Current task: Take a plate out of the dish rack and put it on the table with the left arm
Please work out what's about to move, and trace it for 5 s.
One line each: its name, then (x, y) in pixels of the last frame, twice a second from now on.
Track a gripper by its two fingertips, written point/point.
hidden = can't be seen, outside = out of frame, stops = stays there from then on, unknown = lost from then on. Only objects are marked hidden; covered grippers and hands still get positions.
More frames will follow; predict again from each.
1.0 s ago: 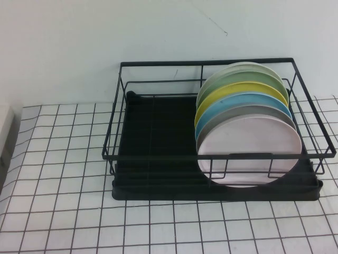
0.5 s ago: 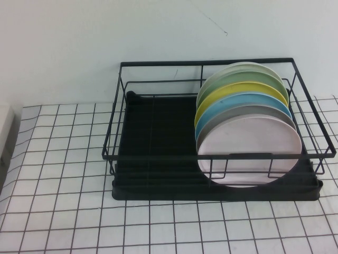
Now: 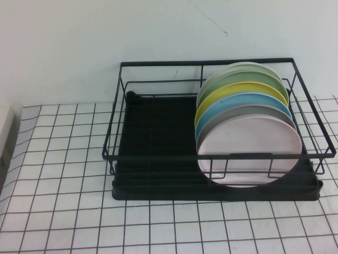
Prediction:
robot's left gripper: outside outside outside (15, 207)/(15, 207) (97, 133)/(97, 133) (188, 103)/(193, 111) (215, 115)/(221, 130) (218, 107)/(225, 123) (224, 101)/(230, 119) (221, 122)/(226, 139) (227, 121)/(230, 128)

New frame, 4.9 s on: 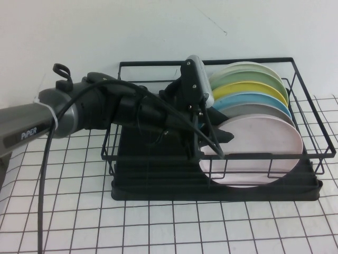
pink plate: (251, 151) (251, 134) (257, 108) (251, 154) (245, 201) (239, 247) stops
robot's left gripper: (226, 119)/(232, 133) (227, 102)/(230, 107) (221, 60)/(223, 63) (218, 159)/(221, 161) (216, 198)/(219, 200) (208, 206)/(216, 211) (197, 177)/(217, 193) (202, 136)/(203, 136) (144, 157)/(144, 157) (135, 209)/(135, 209) (22, 205)/(22, 205)

